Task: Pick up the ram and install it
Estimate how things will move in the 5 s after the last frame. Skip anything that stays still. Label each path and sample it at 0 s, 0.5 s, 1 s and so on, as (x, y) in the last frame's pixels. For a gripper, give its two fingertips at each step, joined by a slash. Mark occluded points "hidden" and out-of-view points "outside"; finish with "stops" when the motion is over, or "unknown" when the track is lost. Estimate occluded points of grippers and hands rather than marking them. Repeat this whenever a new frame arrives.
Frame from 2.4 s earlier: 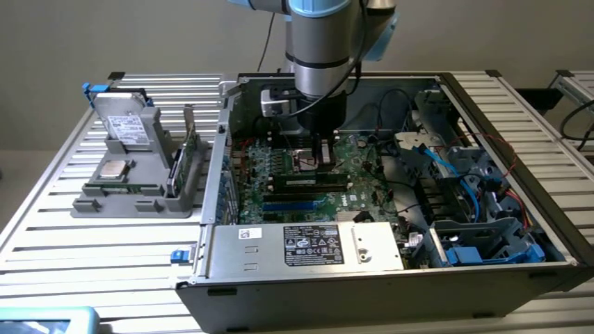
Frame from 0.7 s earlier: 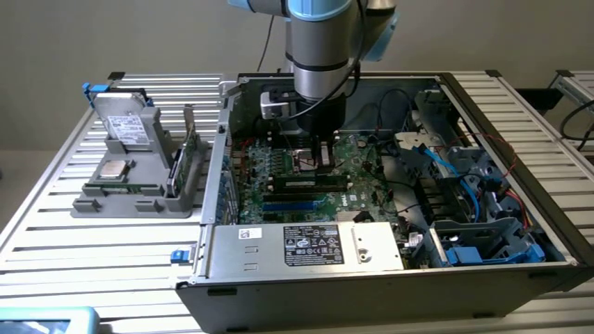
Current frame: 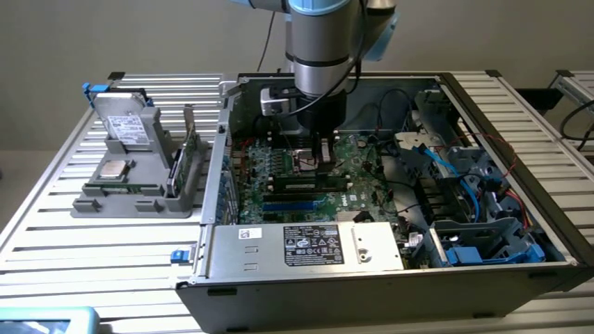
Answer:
gripper: (320, 176)/(321, 180) (324, 173)/(325, 178) (327, 171)/(328, 176) (339, 171)/(340, 175) (344, 170)/(345, 175) (344, 170)/(345, 174) (344, 170)/(344, 172) (344, 171)/(344, 171) (341, 173)/(341, 173) (338, 174)/(338, 174) (334, 174)/(335, 175)

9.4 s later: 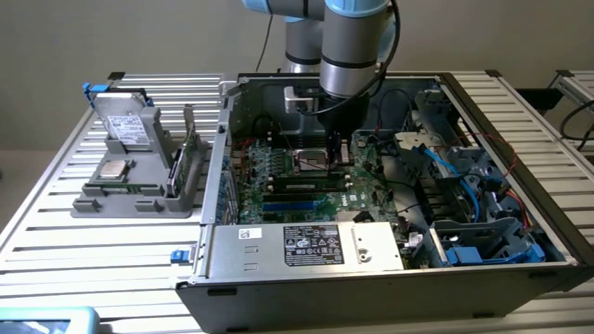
gripper: (333, 178)/(333, 179) (328, 175)/(328, 175) (316, 175)/(316, 175) (304, 176)/(304, 176) (292, 177)/(292, 177) stops

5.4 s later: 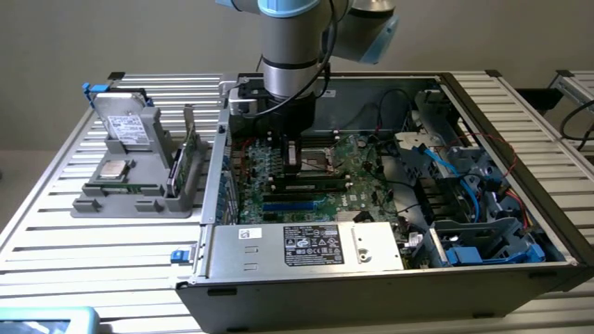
gripper: (290, 181)/(290, 181) (291, 179)/(291, 179) (296, 177)/(296, 177) (303, 176)/(303, 176) (311, 174)/(311, 175) (318, 174)/(318, 174) stops

